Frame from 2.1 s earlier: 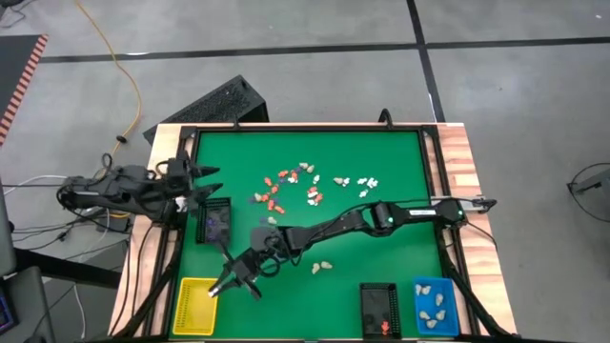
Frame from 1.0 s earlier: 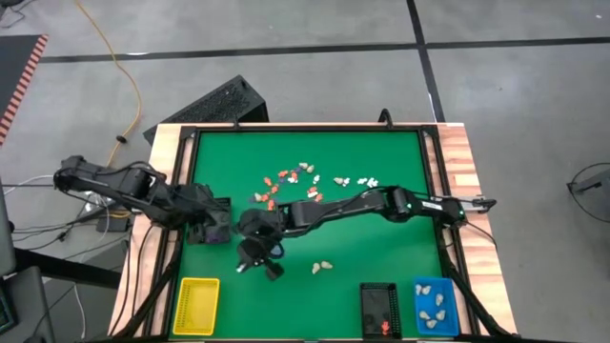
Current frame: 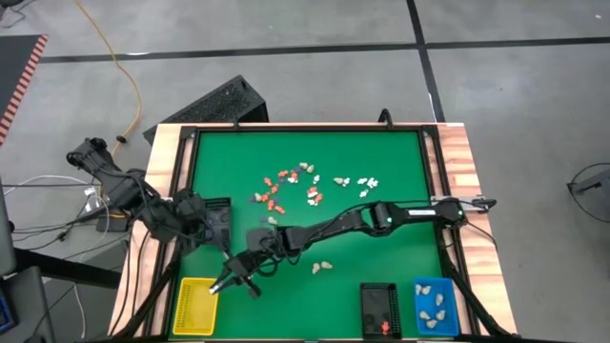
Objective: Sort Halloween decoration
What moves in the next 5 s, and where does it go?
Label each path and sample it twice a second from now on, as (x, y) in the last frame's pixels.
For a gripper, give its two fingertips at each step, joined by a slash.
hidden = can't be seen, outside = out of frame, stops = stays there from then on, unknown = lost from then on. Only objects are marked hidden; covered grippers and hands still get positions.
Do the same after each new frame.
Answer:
white ghost figurine: (213, 290) (213, 283) (212, 276) (215, 277) (216, 264) (220, 257) (223, 259) (221, 262) (218, 273) (211, 285) (209, 288)
yellow basket: (196, 306) (196, 306) (196, 306) (196, 306) (196, 306) (197, 305) (206, 301) (212, 298) stops
robot's left gripper: (210, 228)/(210, 228) (215, 232)/(215, 232) (200, 250)/(200, 250) (191, 277)/(191, 277) (196, 295)/(196, 295) (209, 298)/(209, 298) (227, 291)/(227, 291) (219, 290)/(219, 290) (219, 254)/(219, 254) (221, 241)/(221, 241) (221, 232)/(221, 232)
robot's right gripper: (213, 291)/(211, 289) (213, 289)/(212, 287) (211, 276)/(210, 273) (213, 275)/(211, 273) (214, 265)/(213, 263) (218, 258)/(217, 256) (220, 260)/(219, 258) (222, 261)/(221, 258) (215, 277)/(214, 275) (219, 287)/(215, 280) (225, 261)/(220, 248)

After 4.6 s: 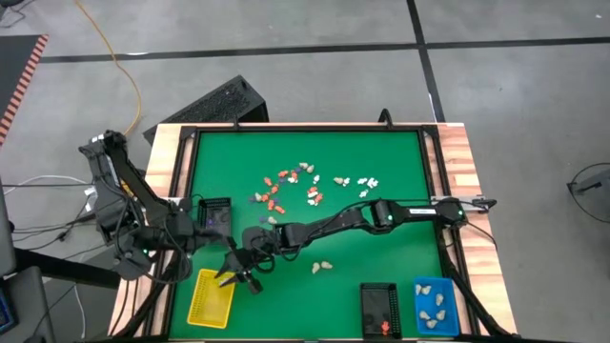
purple figurine: hidden (277, 252) (277, 252) (277, 252) (277, 252) (277, 252) (277, 252) (278, 252) (278, 248) (264, 233) (235, 221)
robot's left gripper: (221, 238)/(221, 238) (220, 226)/(220, 226) (215, 209)/(215, 209) (214, 209)/(214, 209) (214, 209)/(214, 209) (215, 204)/(215, 205) (215, 204)/(215, 205) (215, 205)/(215, 206) (215, 205)/(215, 206) (215, 204)/(215, 205) (214, 200)/(214, 202)
robot's right gripper: (220, 288)/(215, 278) (231, 243)/(226, 231) (323, 181)/(322, 172) (313, 199)/(313, 192) (283, 240)/(281, 231) (281, 256)/(277, 241) (280, 262)/(276, 247) (278, 258)/(277, 248) (277, 251)/(277, 250) (267, 231)/(267, 230) (230, 222)/(230, 220)

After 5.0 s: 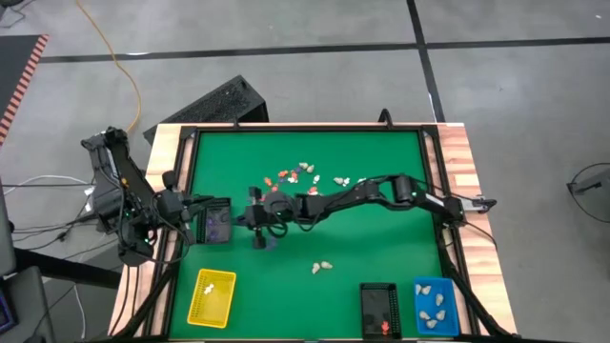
purple figurine: (235, 221) (220, 218) (213, 207) (214, 212) (218, 218) (222, 220) stops
robot's right gripper: (230, 222)/(230, 220) (219, 221)/(219, 220) (215, 211)/(215, 208) (212, 211)/(212, 208) (216, 219)/(216, 209) (258, 213)/(254, 204) (334, 180)/(333, 175) (341, 178)/(343, 173) (345, 186)/(347, 179) (342, 190)/(347, 178) (344, 185)/(347, 179)

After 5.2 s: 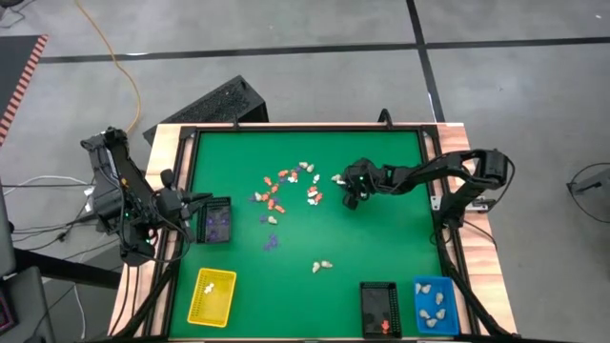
white ghost figurine: (341, 182) (326, 180) (284, 197) (238, 238) (218, 266) (215, 283) (208, 296) stops
robot's right gripper: (344, 183)/(346, 181) (327, 182)/(328, 180) (284, 200)/(285, 198) (234, 239)/(234, 237) (218, 276)/(217, 274) (221, 281)/(218, 275) (224, 269)/(220, 262) (268, 217)/(266, 210) (316, 214)/(315, 209) (299, 198)/(300, 193) (280, 212)/(283, 203)

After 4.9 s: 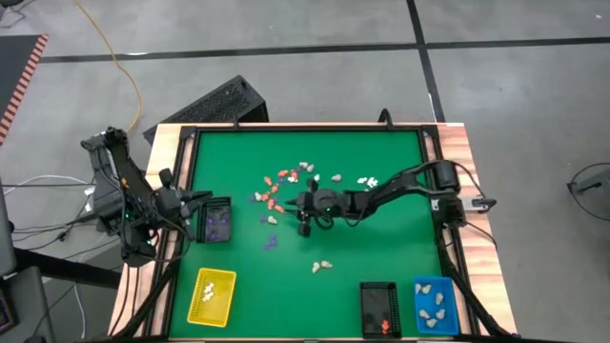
orange figurine: (279, 209) (279, 209) (279, 209) (279, 209) (288, 209) (322, 234) (367, 277) (378, 299) (378, 324) (377, 330) (377, 330)
robot's right gripper: (284, 210)/(285, 203) (276, 210)/(280, 197) (277, 212)/(280, 200) (276, 211)/(278, 205) (279, 205)/(280, 203) (334, 240)/(335, 237) (375, 288)/(376, 286) (381, 299)/(385, 293) (341, 256)/(345, 245) (280, 248)/(279, 237) (267, 240)/(266, 230)

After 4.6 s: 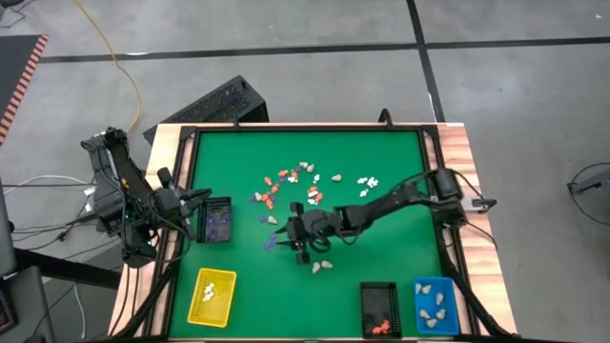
purple figurine: (269, 247) (267, 255) (265, 263) stops
robot's right gripper: (275, 243)/(275, 232) (265, 242)/(264, 232) (270, 236)/(270, 227) (269, 232)/(269, 231) (254, 228)/(254, 228) (229, 218)/(229, 218) (215, 218)/(215, 218) (215, 217)/(214, 211) (242, 212)/(240, 204) (248, 208)/(247, 198) (251, 204)/(250, 191)

